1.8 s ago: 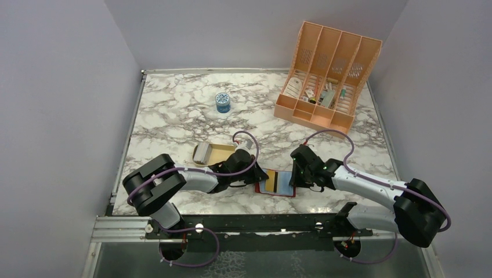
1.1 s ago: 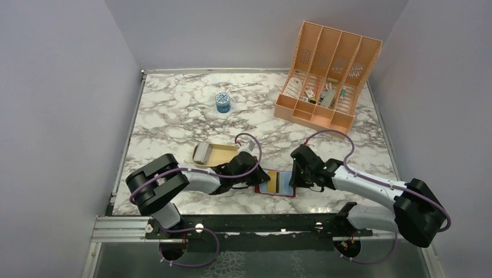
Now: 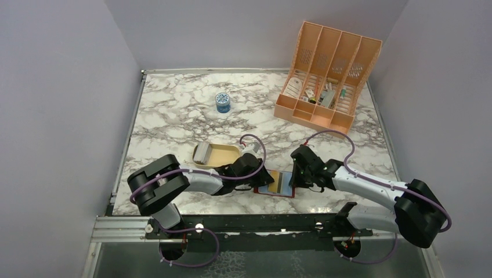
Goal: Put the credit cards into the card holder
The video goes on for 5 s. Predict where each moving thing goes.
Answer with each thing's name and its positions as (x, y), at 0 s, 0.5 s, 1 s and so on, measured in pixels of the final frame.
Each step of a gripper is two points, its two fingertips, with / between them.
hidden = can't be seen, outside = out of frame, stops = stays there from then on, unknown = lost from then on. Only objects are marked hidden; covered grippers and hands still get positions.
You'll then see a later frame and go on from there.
robot's left gripper: (271, 180)/(273, 180) (273, 182)/(278, 181) (271, 179)/(278, 179) (276, 179)/(282, 179) (275, 181)/(282, 181) (264, 168)/(275, 169) (221, 146)/(233, 147) (201, 149)/(213, 151) (198, 150)/(208, 153) (199, 150)/(206, 152) (201, 151)/(204, 152)
robot's right gripper: (290, 183)/(293, 184) (289, 183)/(292, 183) (291, 181)/(293, 181) (291, 182)/(293, 183) (290, 182)/(294, 183) (288, 173)/(297, 175) (288, 170)/(297, 171) stops

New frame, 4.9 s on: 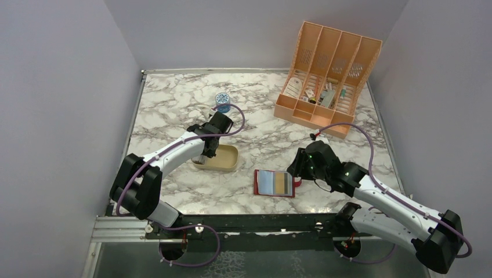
silver-grey card: (204, 153) (205, 153) (206, 154) (207, 154) (207, 154) (207, 153) (207, 152) (216, 150) (241, 147) (257, 150) (262, 153)
robot's left gripper: (200, 151)/(204, 152) (203, 150)/(204, 151) (206, 150)/(206, 150) (207, 149)/(207, 149) (207, 149)/(207, 149) (207, 150)/(207, 150) (208, 144)/(208, 144) (211, 143)/(211, 143) (240, 147)/(240, 147) (253, 149)/(253, 149) (254, 150)/(254, 150)
robot's right gripper: (288, 169)/(297, 170) (289, 169)/(297, 170) (289, 169)/(297, 170) (288, 169)/(297, 170) (288, 169)/(297, 170) (288, 169)/(297, 170) (288, 169)/(296, 170) (280, 167)/(288, 168) (275, 158)/(279, 158) (264, 157)/(268, 157) (265, 158)/(265, 158)

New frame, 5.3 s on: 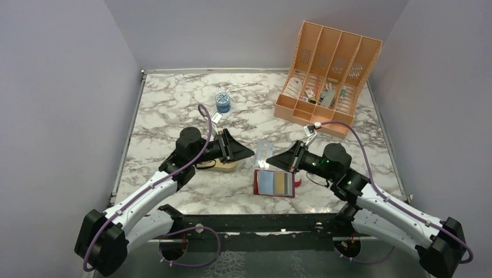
silver-grey card: (264, 154) (272, 165) (275, 169) (277, 174) (277, 176) (277, 179) (278, 182) stops
robot's left gripper: (251, 153)/(254, 152) (252, 163)/(253, 163) (261, 179)/(261, 179) (258, 186)/(258, 186) stops
robot's right gripper: (267, 160)/(268, 160) (275, 169)/(276, 169) (278, 174)/(279, 174) (280, 177)/(281, 177) (280, 179)/(281, 179) (280, 182)/(280, 182) stops

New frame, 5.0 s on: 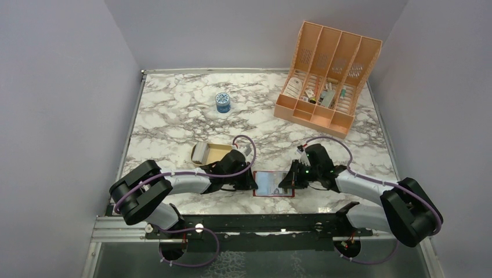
silver-grey card: (277, 184) (277, 184) (277, 184) (274, 184) (273, 186) (271, 186) stops
robot's right gripper: (280, 185)/(281, 185) (278, 183)/(283, 184) (279, 180)/(287, 182) (275, 180)/(280, 181) (275, 182)/(280, 184) (273, 184)/(279, 185) (270, 185)/(274, 186) (272, 177)/(279, 178) (283, 177)/(293, 178) stops

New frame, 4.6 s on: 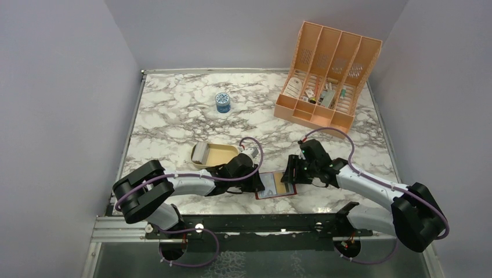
robot's right gripper: (282, 180)/(291, 181) (283, 180)/(292, 181) (280, 181)/(290, 182) (281, 180)/(290, 181) (282, 180)/(291, 181) (280, 181)/(289, 181) (278, 180)/(286, 180) (274, 179)/(282, 179) (273, 179)/(280, 179) (275, 180)/(282, 180) (280, 179)/(289, 179)

